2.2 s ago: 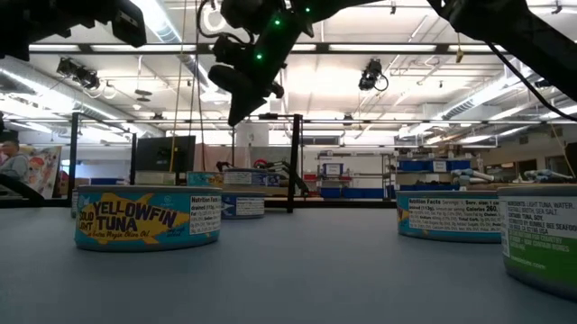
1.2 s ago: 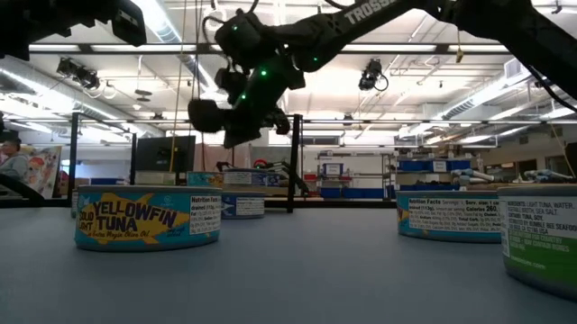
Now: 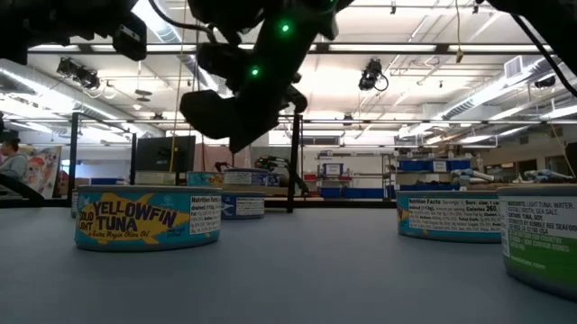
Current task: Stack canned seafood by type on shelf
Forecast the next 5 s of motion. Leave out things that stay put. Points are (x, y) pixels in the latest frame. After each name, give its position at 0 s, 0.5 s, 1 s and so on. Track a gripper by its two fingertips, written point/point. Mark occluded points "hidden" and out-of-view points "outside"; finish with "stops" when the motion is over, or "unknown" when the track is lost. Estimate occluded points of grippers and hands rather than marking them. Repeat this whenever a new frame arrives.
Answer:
robot's left gripper: outside (163, 25)/(162, 25) (178, 56)/(178, 56) (184, 79)/(184, 79) (187, 83)/(187, 83) (186, 83)/(186, 83) (186, 83)/(186, 83) (185, 82)/(185, 82) (181, 79)/(181, 79) (175, 84)/(175, 84) (174, 86)/(174, 86)
robot's right gripper: (234, 151)/(234, 151) (246, 136)/(246, 136) (311, 128)/(311, 128) (342, 140)/(342, 140) (388, 153)/(388, 153) (492, 164)/(493, 162) (531, 189)/(531, 183) (511, 196)/(513, 190) (517, 194)/(520, 187) (444, 182)/(447, 190) (443, 198)/(444, 203)

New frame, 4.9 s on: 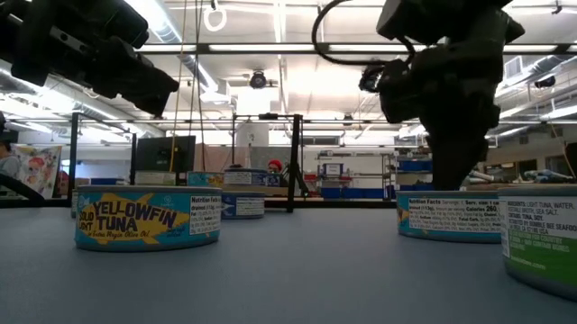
teal tuna can: (457, 216) (410, 214) (363, 211) (316, 209) (307, 209) (306, 209) (305, 204) (304, 197) (303, 191) (302, 185) (301, 179)
robot's left gripper: (174, 85)/(174, 85) (173, 95)/(173, 95) (185, 127)/(184, 127) (206, 137)/(205, 137) (254, 128)/(243, 132) (286, 181)/(275, 193) (277, 198)/(271, 204) (285, 187)/(285, 187) (307, 160)/(307, 160) (314, 151)/(314, 151) (316, 133)/(316, 133)
robot's right gripper: (444, 194)/(446, 200) (404, 198)/(405, 199) (355, 185)/(356, 185) (332, 197)/(332, 197) (319, 174)/(325, 180) (343, 173)/(346, 177) (344, 171)/(346, 174) (344, 160)/(341, 157) (356, 170)/(346, 147) (332, 198)/(328, 167) (318, 182)/(320, 166)

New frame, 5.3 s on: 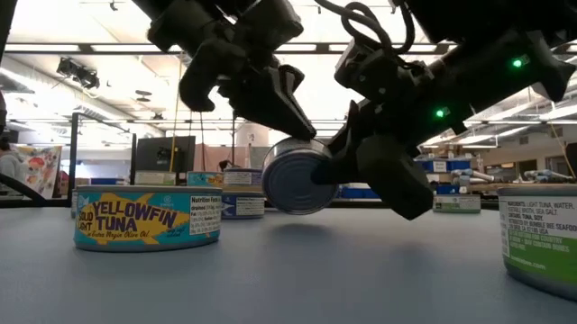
teal tuna can: (300, 176) (298, 165) (275, 143) (255, 124) (236, 107) (219, 94) (207, 98) (205, 95) (192, 89) stops
robot's left gripper: (313, 134)/(310, 135) (275, 104)/(264, 105) (228, 74)/(216, 68) (184, 44)/(166, 31) (147, 30)/(121, 13) (151, 57)/(132, 46) (169, 60)/(164, 61) (171, 61)/(173, 69) (180, 60)/(182, 74) (184, 73)/(184, 88) (183, 64)/(182, 74)
robot's right gripper: (315, 179)/(317, 164) (313, 170)/(315, 155) (291, 144)/(293, 131) (263, 122)/(266, 111) (246, 95)/(249, 86) (219, 100)/(220, 88) (214, 99)/(216, 89) (210, 93)/(213, 85) (200, 88)/(203, 79) stops

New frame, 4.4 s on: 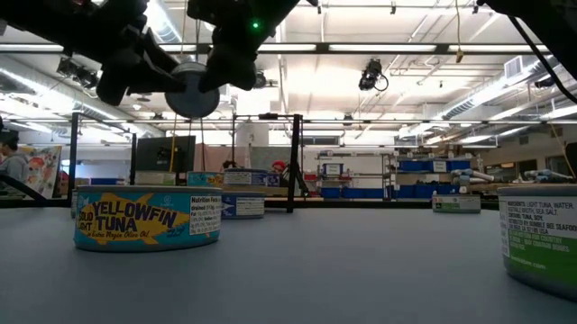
teal tuna can: (192, 90) (189, 87) (191, 98) (194, 113) (200, 134) (205, 152) (206, 162) stops
robot's left gripper: (185, 73)/(185, 89) (184, 65)/(184, 75) (181, 72)/(181, 83) (188, 91)/(188, 103) (203, 117)/(203, 129) (210, 143)/(210, 155) (210, 153)/(209, 168) (207, 151)/(206, 167) (208, 133)/(208, 148) (213, 137)/(214, 138) (210, 154)/(210, 154)
robot's right gripper: (200, 88)/(202, 79) (200, 87)/(203, 78) (208, 81)/(211, 66) (236, 96)/(236, 96) (261, 97)/(261, 97) (296, 97)/(296, 97) stops

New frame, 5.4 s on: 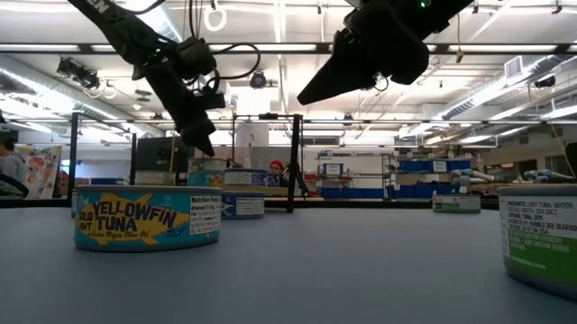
robot's left gripper: (213, 156)/(213, 156) (216, 156)/(216, 156) (202, 153)/(202, 153) (202, 160)/(202, 160) (206, 160)/(206, 160) (207, 159)/(207, 159) (210, 132)/(210, 132) (203, 114)/(203, 114) (206, 117)/(206, 117) (201, 116)/(200, 116) (198, 114)/(197, 114)
robot's right gripper: (301, 102)/(301, 102) (302, 102)/(302, 102) (304, 104)/(304, 104) (304, 105)/(304, 104) (304, 105)/(304, 104) (304, 105)/(304, 104) (296, 109)/(296, 109) (273, 104)/(274, 104) (287, 110)/(287, 110) (412, 162)/(412, 162) (444, 176)/(444, 172)

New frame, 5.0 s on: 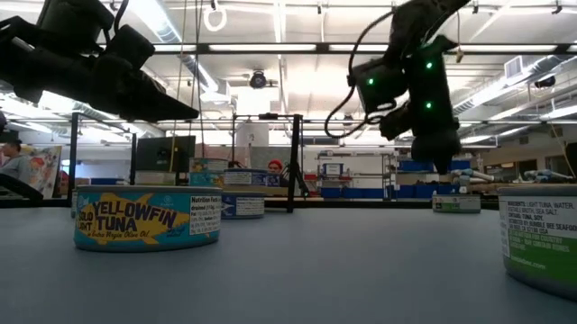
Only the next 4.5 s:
green and white tuna can: (456, 203) (456, 203) (459, 203) (447, 190) (421, 191) (400, 191) (392, 183) (370, 147) (347, 110) (334, 88)
robot's left gripper: (198, 114)/(197, 114) (197, 114)/(197, 114) (197, 113)/(197, 113) (197, 113)/(197, 113) (197, 112)/(197, 112) (197, 112)/(197, 112) (197, 113)/(196, 113) (197, 113)/(196, 113) (197, 84)/(196, 86) (210, 42)/(206, 59)
robot's right gripper: (444, 176)/(444, 172) (436, 186)/(439, 178) (453, 203)/(454, 198) (453, 212)/(453, 212) (437, 187)/(437, 186) (397, 147)/(404, 145) (393, 183)/(402, 181) (393, 184)/(399, 185) (354, 121)/(362, 134) (324, 43)/(326, 68)

